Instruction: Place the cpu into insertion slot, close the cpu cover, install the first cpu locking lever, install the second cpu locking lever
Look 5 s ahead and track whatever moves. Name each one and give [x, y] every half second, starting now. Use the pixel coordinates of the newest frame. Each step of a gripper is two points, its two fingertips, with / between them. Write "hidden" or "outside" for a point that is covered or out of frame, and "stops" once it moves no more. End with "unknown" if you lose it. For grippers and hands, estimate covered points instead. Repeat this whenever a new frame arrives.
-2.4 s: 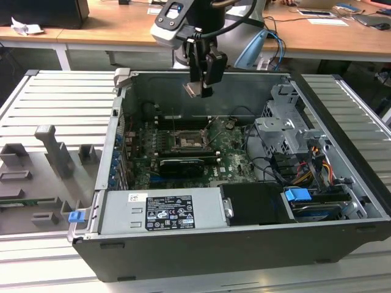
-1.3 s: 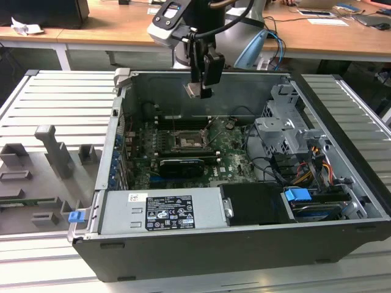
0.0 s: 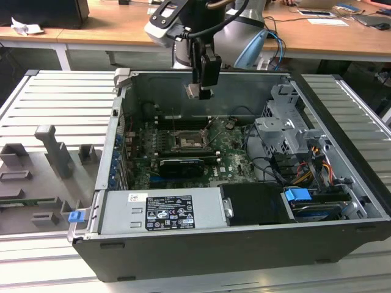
silver CPU chip: [199, 91] [199, 91] [199, 92] [200, 93] [200, 94] [199, 95] [199, 97] [199, 98] [199, 99] stops
gripper: [204, 101]/[198, 88] [204, 102]/[199, 89] [203, 102]/[199, 89] [203, 103]/[200, 90] [202, 104]/[200, 91] [202, 105]/[200, 92] [202, 107]/[200, 94] [201, 108]/[200, 95] [201, 109]/[199, 96] stops

